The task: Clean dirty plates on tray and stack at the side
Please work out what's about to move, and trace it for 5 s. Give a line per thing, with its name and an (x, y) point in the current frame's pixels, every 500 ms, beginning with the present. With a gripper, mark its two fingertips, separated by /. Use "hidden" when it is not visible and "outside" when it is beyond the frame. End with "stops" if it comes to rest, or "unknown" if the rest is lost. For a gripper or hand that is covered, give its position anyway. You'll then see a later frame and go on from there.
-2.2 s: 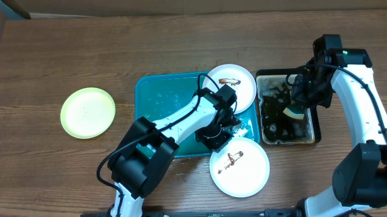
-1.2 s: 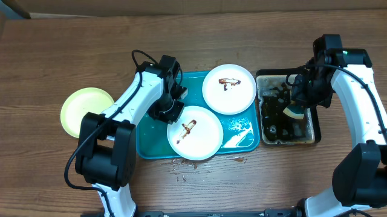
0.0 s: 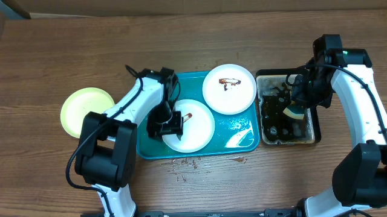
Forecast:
white plate with sauce streak: (187, 126) (191, 127) (188, 119) (180, 108) (172, 99) (178, 107) (184, 114) (188, 118) stops
yellow and green sponge: (294, 111) (294, 111) (294, 111) (294, 111) (294, 111) (294, 111) (294, 111) (274, 107) (221, 97) (193, 101) (190, 97)
robot's left gripper: (163, 142)/(180, 140) (164, 139)/(171, 138) (161, 128)/(161, 128) (144, 99)/(169, 100) (148, 124)/(175, 116) (156, 126)/(172, 119) (161, 130)/(165, 127) (164, 128)/(164, 128) stops
robot's right gripper: (298, 104)/(298, 104) (298, 104)/(298, 104) (298, 104)/(298, 104) (298, 104)/(298, 104) (298, 104)/(298, 104) (298, 104)/(298, 104) (298, 105)/(298, 105) (287, 102)/(287, 102) (222, 96)/(222, 96) (197, 99)/(197, 99) (194, 97)/(194, 97)

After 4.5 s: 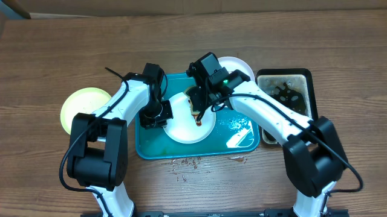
white plate with sauce streak: (189, 118) (189, 118) (190, 120) (191, 124) (192, 127) (191, 125) (191, 124) stops
yellow and green sponge: (193, 101) (190, 97) (193, 103) (198, 111) (203, 121) (203, 119) (203, 117) (203, 115) hidden hidden hidden
robot's right gripper: (197, 99)/(197, 99) (194, 97)/(194, 97) (192, 95)/(192, 95) (194, 106)/(194, 106) (204, 122)/(204, 122) (197, 125)/(197, 125) (190, 119)/(190, 119) (206, 107)/(206, 107) (275, 79)/(275, 79) (294, 96)/(294, 96) (291, 103)/(291, 103)

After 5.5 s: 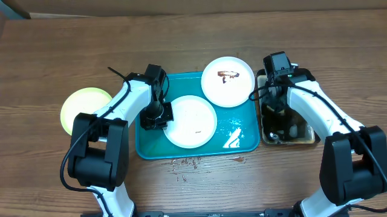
yellow and green sponge: (276, 106) (272, 113) (272, 115) hidden (275, 113) (278, 108) (275, 115) (273, 106) (272, 105) (234, 112) (196, 120)
robot's right gripper: (280, 99)/(280, 99) (276, 109)/(276, 109) (280, 95)/(280, 95) (277, 109)/(277, 109) (277, 108)/(277, 108) (283, 104)/(283, 104) (277, 114)/(277, 114) (280, 98)/(280, 98) (280, 100)/(280, 100) (224, 106)/(224, 106) (197, 121)/(197, 121)

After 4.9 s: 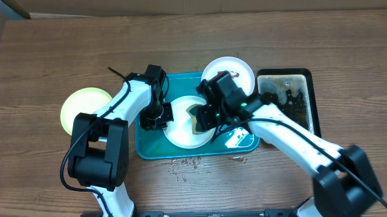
white plate with sauce streak: (190, 122) (190, 122) (190, 121) (190, 122) (182, 117) (163, 107) (152, 100) (154, 92) (144, 88) (111, 96) (84, 107)
yellow and green sponge: (197, 119) (193, 125) (195, 125) (207, 114) (254, 101) (289, 106) (285, 113) (284, 116) stops
robot's left gripper: (164, 129)/(165, 129) (164, 129)/(165, 129) (165, 129)/(165, 129) (165, 129)/(165, 129) (159, 125)/(160, 125) (134, 107)/(134, 107) (129, 95)/(129, 95) (140, 88)/(140, 88) (137, 87)/(137, 87) (86, 108)/(86, 108) (58, 122)/(59, 122)
robot's right gripper: (200, 119)/(200, 119) (196, 126)/(196, 126) (199, 123)/(199, 123) (204, 102)/(204, 102) (276, 95)/(276, 95) (292, 100)/(292, 100) (288, 110)/(288, 110) stops

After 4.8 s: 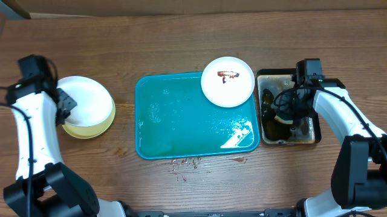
white plate with sauce streak: (85, 101) (83, 115) (88, 112) stops
white plate with hooked sauce smear: (228, 82) (228, 82) (228, 82) (227, 84) (226, 85) (225, 87) (218, 100) (214, 105) (210, 109) (210, 111) (210, 113)
yellow and green sponge: (284, 117) (284, 117) (284, 117) (284, 117) (284, 117) (284, 117) (283, 118) (279, 120) (276, 122) (254, 118) (232, 114)
robot's left gripper: (61, 118)/(61, 117) (60, 126)/(69, 117) (116, 99)/(132, 89) (181, 88)/(206, 84) (199, 104)/(216, 98) (197, 110)/(209, 106) (184, 116)/(189, 114) (183, 116)/(183, 116) stops
robot's right gripper: (288, 110)/(288, 110) (288, 110)/(288, 110) (288, 110)/(288, 110) (288, 110)/(288, 110) (288, 111)/(288, 111) (288, 111)/(288, 111) (288, 112)/(288, 112) (283, 106)/(283, 106) (279, 117)/(279, 117) (254, 92)/(254, 92) (213, 104)/(213, 104)

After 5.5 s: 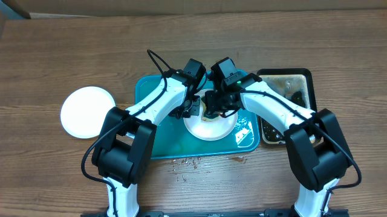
yellow and green sponge: (209, 109) (208, 109) (221, 119) (228, 112) (225, 106) (222, 101) (242, 97) (262, 93) (274, 100) (275, 112) (276, 108)
robot's right gripper: (210, 107)/(210, 107) (210, 106)/(210, 106) (226, 114)/(226, 114) (229, 106)/(229, 106) (227, 94)/(228, 94) (224, 101)/(224, 101) (230, 112)/(230, 112) (247, 88)/(247, 88) (286, 95)/(286, 95) (276, 110)/(276, 110) (278, 96)/(278, 96)

